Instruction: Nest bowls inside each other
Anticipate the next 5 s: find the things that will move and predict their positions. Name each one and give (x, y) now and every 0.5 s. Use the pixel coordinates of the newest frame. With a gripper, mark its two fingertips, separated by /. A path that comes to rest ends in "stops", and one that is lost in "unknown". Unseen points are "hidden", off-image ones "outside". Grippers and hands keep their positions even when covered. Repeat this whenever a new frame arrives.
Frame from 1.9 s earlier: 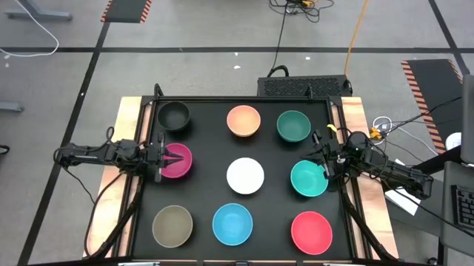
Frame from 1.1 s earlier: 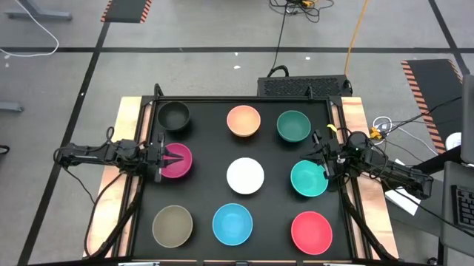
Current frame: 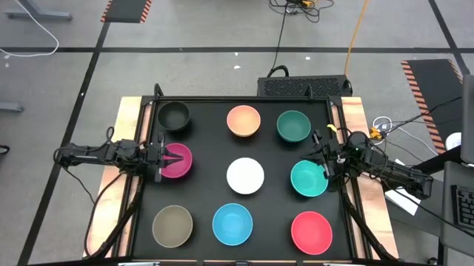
left gripper: (184, 157)/(184, 159) (184, 157)/(184, 159) (184, 157)/(184, 159) (184, 157)/(184, 159) (183, 156)/(183, 158) (180, 151)/(180, 154) (180, 151)/(180, 154) (180, 151)/(180, 153) stops

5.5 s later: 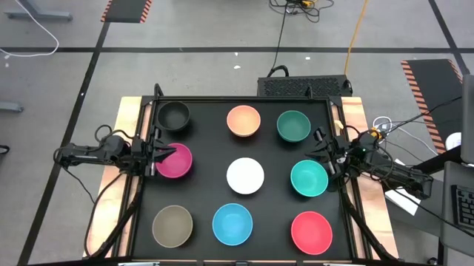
right gripper: (304, 154)/(304, 155) (304, 154)/(304, 155) (307, 145)/(307, 147) (306, 123)/(305, 128) (305, 115)/(302, 122) (311, 115)/(306, 123) (311, 118)/(304, 126) (309, 119)/(300, 127) (309, 119)/(301, 126) (309, 120)/(301, 127) (304, 123)/(299, 128)

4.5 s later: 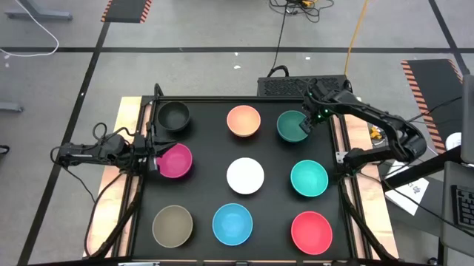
dark green bowl: (293, 126) (293, 126) (293, 129) (294, 132) (289, 131) (283, 128) (273, 134) (262, 142) (256, 155) (251, 168) (248, 171)
right gripper: (309, 120)/(301, 127) (304, 123)/(299, 128) (302, 124)/(299, 128) (301, 124)/(298, 128) (298, 122)/(295, 125) (294, 119)/(291, 123) (284, 124)/(281, 128) (272, 132)/(270, 135) (265, 143)/(263, 147) (258, 156)/(258, 160) (256, 159)/(256, 162)

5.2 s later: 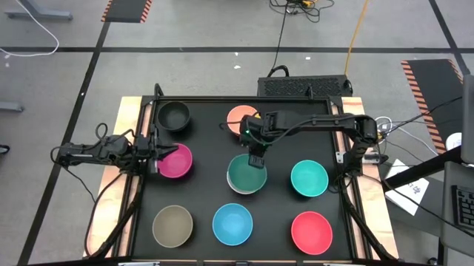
right gripper: (256, 160)/(255, 164) (254, 161)/(253, 165) (253, 162)/(252, 166) (252, 163)/(251, 167) (252, 163)/(251, 167) (251, 165)/(250, 169) (250, 168)/(250, 172) stops

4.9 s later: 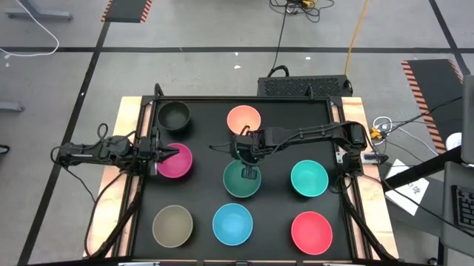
left gripper: (179, 149)/(179, 151) (179, 149)/(179, 151) (179, 150)/(179, 152) (178, 149)/(178, 151) (177, 147)/(177, 149) (176, 147)/(176, 149) (176, 146)/(176, 148) (173, 139)/(173, 141) (170, 126)/(172, 129) (174, 120)/(177, 124) (178, 114)/(182, 119)
right gripper: (250, 167)/(248, 174) (249, 163)/(247, 174) (263, 156)/(263, 166) (276, 151)/(275, 159) (288, 146)/(287, 153) (290, 147)/(289, 154) stops

